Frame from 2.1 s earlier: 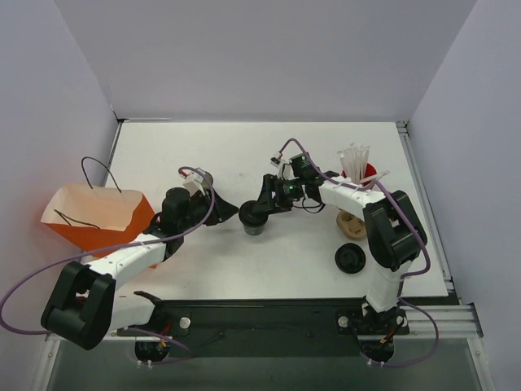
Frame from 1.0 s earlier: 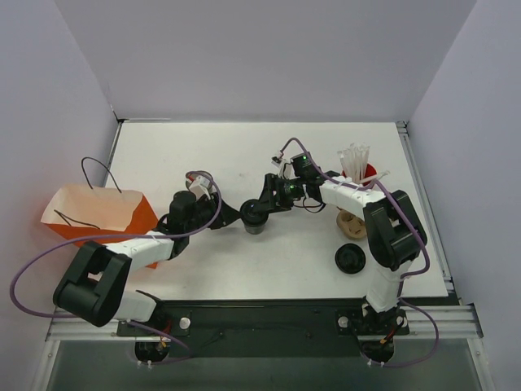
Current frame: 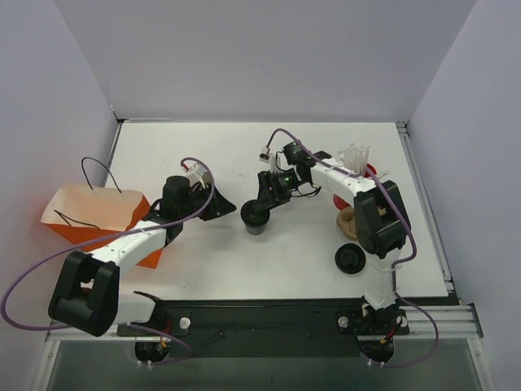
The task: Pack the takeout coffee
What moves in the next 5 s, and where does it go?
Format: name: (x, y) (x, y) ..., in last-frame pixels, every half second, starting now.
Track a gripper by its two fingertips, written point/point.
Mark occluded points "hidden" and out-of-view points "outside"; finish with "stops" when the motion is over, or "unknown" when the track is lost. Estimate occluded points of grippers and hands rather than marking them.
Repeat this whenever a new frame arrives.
robot's left gripper: (229, 208)/(236, 206) (237, 209)/(244, 208) (240, 209)/(246, 209) (241, 210)/(249, 209) (232, 217)/(241, 216) (230, 217)/(240, 217) (243, 222)/(254, 223) (243, 219)/(253, 220) stops
robot's right gripper: (256, 212)/(262, 211) (257, 215)/(263, 213) (258, 215)/(263, 214) (260, 215)/(265, 215) (256, 219)/(260, 217) (257, 220)/(260, 217) (256, 221)/(262, 217) (257, 219)/(269, 217) (259, 212)/(273, 214) (261, 212)/(275, 219) (257, 215)/(268, 221)

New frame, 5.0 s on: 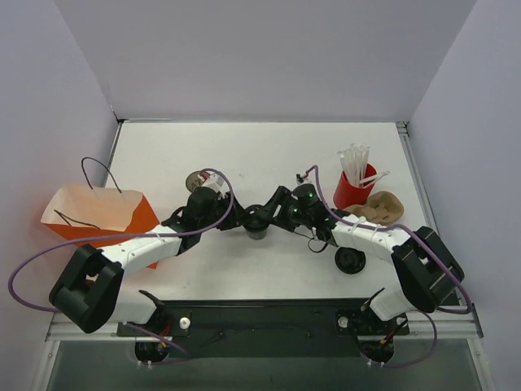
dark coffee cup with black lid: (256, 222) (255, 221) (256, 216) (256, 212) (256, 213) (256, 212) (256, 211) (253, 211) (249, 211) (247, 210) (245, 207)
robot's left gripper: (241, 218)/(251, 216) (242, 218)/(251, 216) (238, 217)/(249, 215) (228, 202)/(238, 200) (233, 209)/(242, 208) (236, 210)/(244, 209) (236, 211)/(245, 209) (234, 212)/(244, 210) (240, 218)/(249, 216) (241, 220)/(249, 218) (230, 235)/(235, 233)
robot's right gripper: (257, 215)/(268, 221) (256, 218)/(267, 225) (260, 209)/(268, 211) (258, 208)/(265, 208) (258, 209)/(264, 209) (258, 209)/(264, 209) (259, 210)/(264, 211) (256, 209)/(261, 211) (252, 208)/(257, 211) (252, 208)/(257, 211) (249, 204)/(255, 206)

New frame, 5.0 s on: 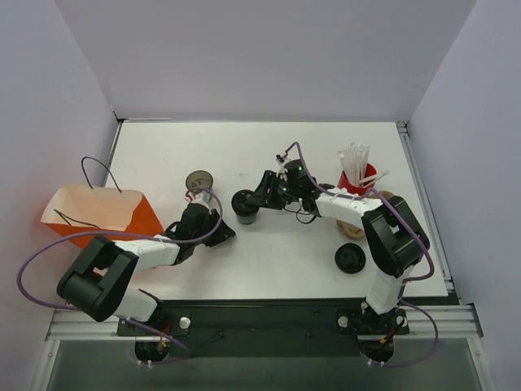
dark coffee cup with black lid: (245, 207) (246, 208) (247, 209) (249, 208) (252, 207) (252, 206) (253, 205) (253, 205) (254, 204) stops
robot's left gripper: (230, 235)/(235, 232) (230, 198)/(239, 196) (225, 208)/(234, 206) (226, 206)/(235, 205) (227, 199)/(237, 198) (230, 191)/(241, 190) (239, 196)/(251, 196) (242, 193)/(254, 194) stops
robot's right gripper: (249, 204)/(255, 206) (249, 205)/(259, 207) (250, 207)/(262, 208) (253, 203)/(264, 204) (255, 200)/(267, 201) (260, 196)/(270, 198) (262, 197)/(271, 199) (263, 197)/(271, 199) (264, 199)/(270, 200) (265, 199)/(270, 201) (268, 201)/(274, 204)

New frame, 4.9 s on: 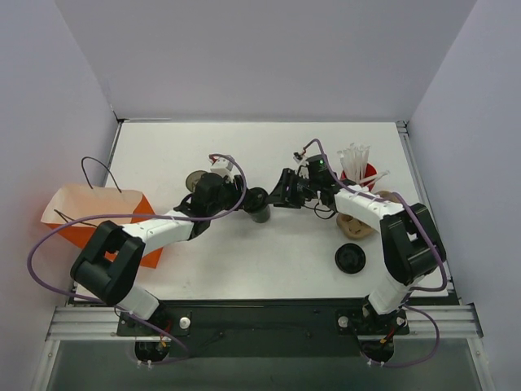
robot's left gripper: (243, 196)/(255, 197) (243, 196)/(254, 196) (243, 196)/(256, 196) (242, 200)/(258, 201) (244, 198)/(261, 199) (246, 198)/(262, 199) (247, 192)/(265, 194) (238, 203)/(258, 204) (247, 199)/(263, 198) (252, 202)/(266, 200) (253, 202)/(265, 200)
robot's right gripper: (267, 202)/(273, 204) (267, 201)/(274, 203) (270, 201)/(275, 203) (272, 207)/(277, 209) (274, 206)/(279, 208) (278, 205)/(283, 208) (287, 206)/(293, 209) (288, 205)/(294, 207) (287, 205)/(294, 207) (285, 207)/(291, 209) (278, 203)/(283, 205)

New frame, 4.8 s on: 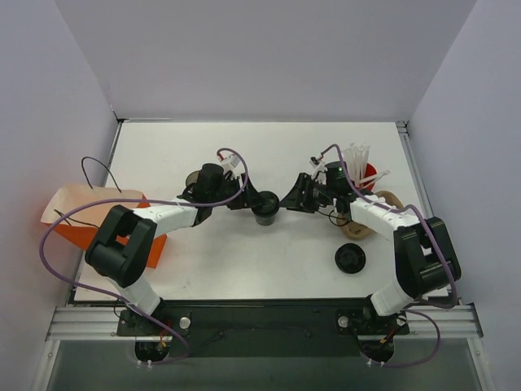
robot's right gripper: (281, 205)/(286, 207) (277, 205)/(282, 207) (276, 203)/(279, 205) (277, 203)/(279, 204) (281, 193)/(284, 195) (278, 194)/(281, 196) (276, 196)/(276, 196) (276, 194)/(277, 194) (275, 194)/(277, 195) (273, 193)/(275, 194) (276, 199)/(278, 200)

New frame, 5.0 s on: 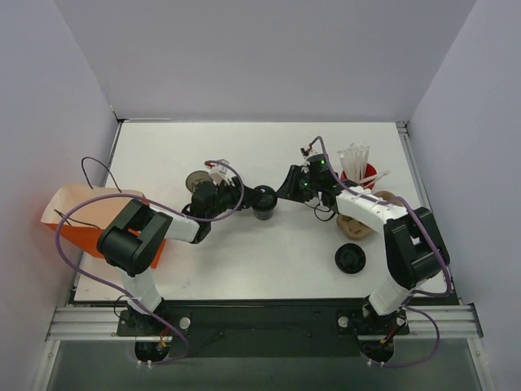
robot's left gripper: (253, 199)/(262, 198) (254, 199)/(262, 198) (253, 199)/(262, 198) (254, 199)/(262, 198) (254, 199)/(262, 197) (254, 199)/(262, 197) (254, 199)/(262, 197) (252, 197)/(259, 195) (249, 194)/(257, 192) (249, 194)/(257, 192) (244, 191)/(251, 187)
robot's right gripper: (275, 196)/(278, 196) (273, 205)/(276, 206) (274, 206)/(277, 208) (275, 206)/(278, 208) (277, 205)/(280, 207) (276, 203)/(279, 205) (275, 202)/(276, 203) (273, 201)/(274, 201) (271, 197)/(272, 198) (270, 197)/(271, 197) (264, 193)/(265, 194)

